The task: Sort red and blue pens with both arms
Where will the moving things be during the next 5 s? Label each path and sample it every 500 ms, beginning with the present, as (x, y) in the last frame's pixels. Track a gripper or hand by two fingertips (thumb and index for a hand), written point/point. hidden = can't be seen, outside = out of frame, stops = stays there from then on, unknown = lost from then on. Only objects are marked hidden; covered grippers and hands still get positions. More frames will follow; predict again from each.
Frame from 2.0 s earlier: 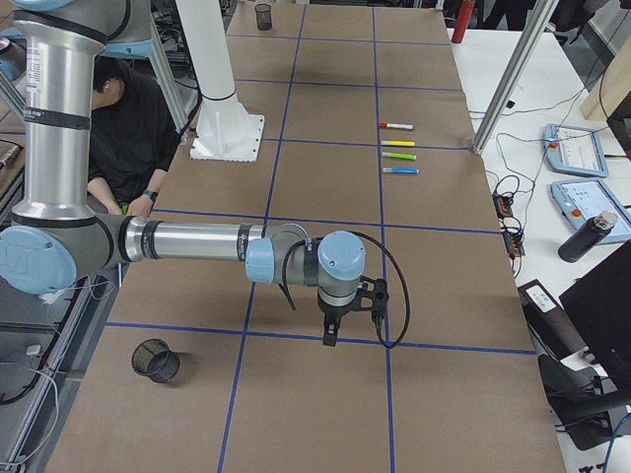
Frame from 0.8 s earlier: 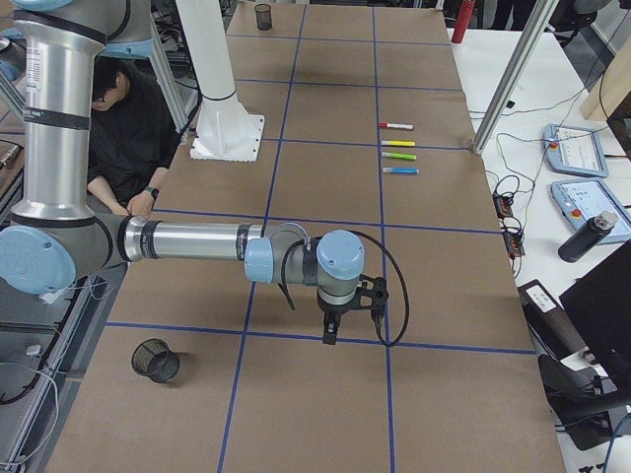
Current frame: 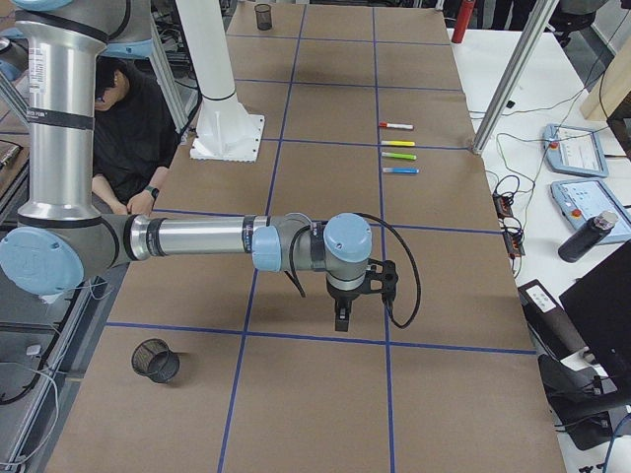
white pen with red cap: (396, 125) (396, 125) (396, 125) (396, 125) (396, 125) (396, 125) (396, 125) (396, 125) (396, 125) (399, 120) (403, 112)
hand on the left: (129, 215)/(127, 226) (129, 215)/(127, 226) (129, 216)/(127, 227) (129, 219)/(127, 229) (129, 224)/(126, 233) (133, 228)/(128, 236) (130, 228)/(125, 237) stops
robot's left gripper: outside outside/(368, 7) (387, 17)/(385, 26) (387, 62)/(385, 73) (391, 95)/(392, 107) (389, 113)/(389, 125) (388, 120)/(387, 131) stops
robot's right gripper: (344, 289)/(342, 324) (345, 290)/(344, 324) (348, 283)/(348, 317) (358, 271)/(359, 304) (387, 226)/(388, 255) (397, 194)/(396, 219) (398, 182)/(397, 206) stops

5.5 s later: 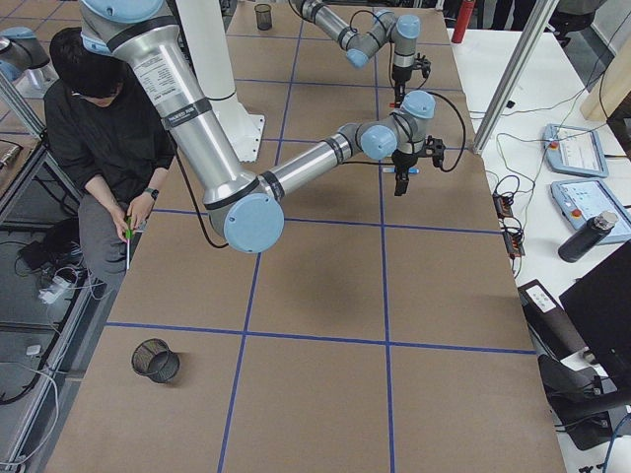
blue pen: (400, 170) (400, 170) (400, 170) (400, 170) (400, 170) (400, 170) (401, 171) (403, 174) (405, 176) (401, 188) (390, 202)
white pen with red cap: (406, 104) (412, 84) (404, 69) (399, 58) (398, 54) (398, 53) (397, 50) (393, 42) (390, 35) (376, 23) (366, 17)
robot's left gripper: (395, 108)/(395, 110) (402, 87)/(403, 89) (392, 70)/(393, 72) (387, 58)/(388, 60) (387, 57)/(388, 59) (387, 57)/(388, 58) (387, 56)/(388, 58) (388, 53)/(389, 55) (383, 40)/(383, 42) (366, 25)/(366, 27) (341, 10)/(340, 12)
robot's right gripper: (397, 173)/(398, 195) (398, 159)/(398, 178) (398, 157)/(398, 175) (393, 159)/(394, 174) (391, 164)/(392, 178) (391, 167)/(392, 177) (391, 170)/(391, 173) (395, 161)/(395, 164) (396, 170)/(397, 173) (392, 192)/(394, 195) (376, 201)/(378, 204)

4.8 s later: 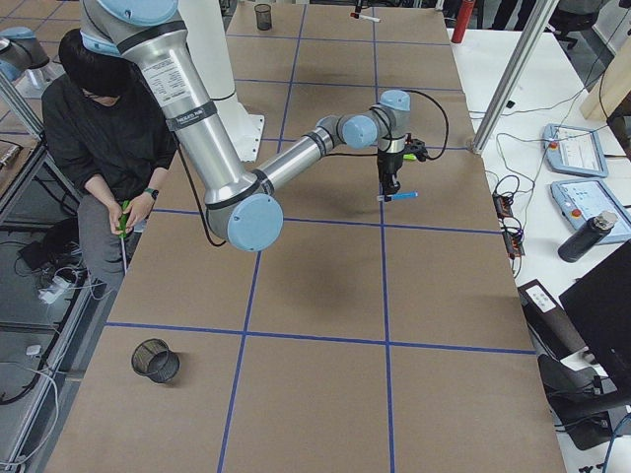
blue pen: (397, 196) (383, 207) (368, 218) (359, 225) (354, 227) (352, 227) (352, 226) (353, 225) (350, 231) (344, 244) (338, 257)
white pen with red cap: (366, 17) hidden hidden hidden hidden hidden hidden hidden (263, 12) stops
robot's left gripper: (354, 18)/(353, 20) (328, 1)/(327, 3) outside outside outside outside outside outside outside outside outside
robot's right gripper: (385, 198)/(387, 201) (365, 205)/(367, 208) (352, 220)/(354, 223) (346, 228)/(348, 231) (341, 229)/(342, 233) (339, 226)/(340, 230) (340, 225)/(341, 229) (341, 224)/(342, 228) (341, 224)/(342, 228) (340, 225)/(341, 229) (333, 244)/(334, 248)

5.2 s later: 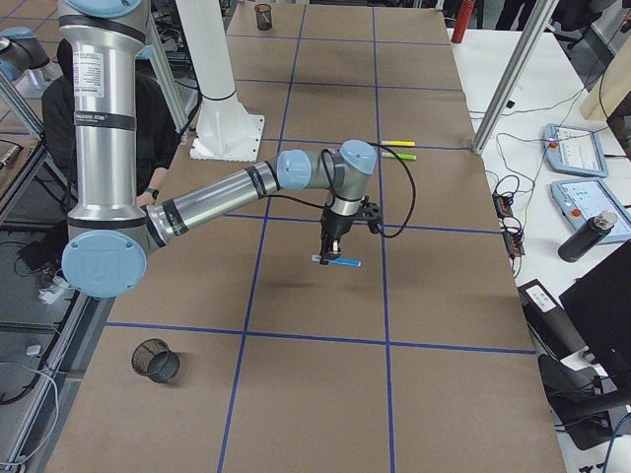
blue pen: (336, 261) (292, 292) (245, 316) (193, 328) (153, 338) (134, 342) (122, 340) (114, 337) (123, 346) (132, 354) (140, 358)
hand on the left: outside outside (120, 206)/(116, 217) (120, 207)/(116, 217) (120, 209)/(117, 220) (119, 214)/(118, 225) (120, 217)/(119, 227) (120, 218)/(119, 229) stops
robot's left gripper: outside outside outside outside outside outside/(371, 0) stops
robot's right gripper: (324, 257)/(325, 262) (281, 294)/(281, 300) (231, 309)/(230, 315) (178, 321)/(176, 328) (144, 334)/(140, 341) (124, 337)/(120, 344) (123, 330)/(118, 337) (110, 328)/(105, 335) (109, 332)/(104, 338) (121, 330)/(103, 351) (149, 347)/(123, 382)

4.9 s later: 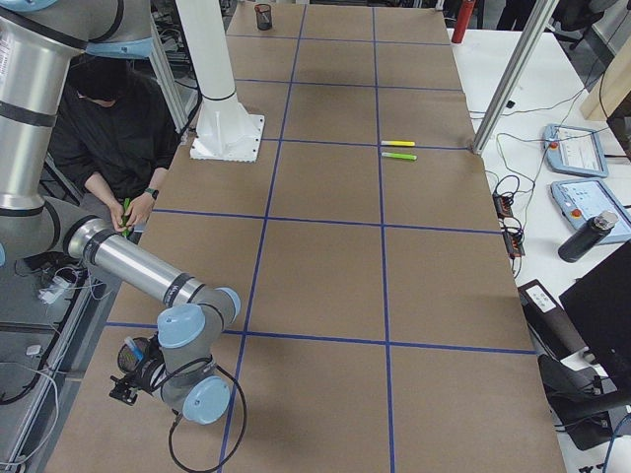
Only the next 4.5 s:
robot's left gripper: outside/(374, 2) outside outside/(371, 1) outside/(369, 7) (353, 4)/(355, 12) outside/(347, 4) stops
robot's right gripper: (141, 340)/(114, 374) (194, 372)/(174, 409) (291, 363)/(277, 400) (353, 332)/(349, 371) (371, 302)/(364, 338) (367, 303)/(360, 339) (362, 307)/(354, 343) (350, 298)/(340, 331) stops

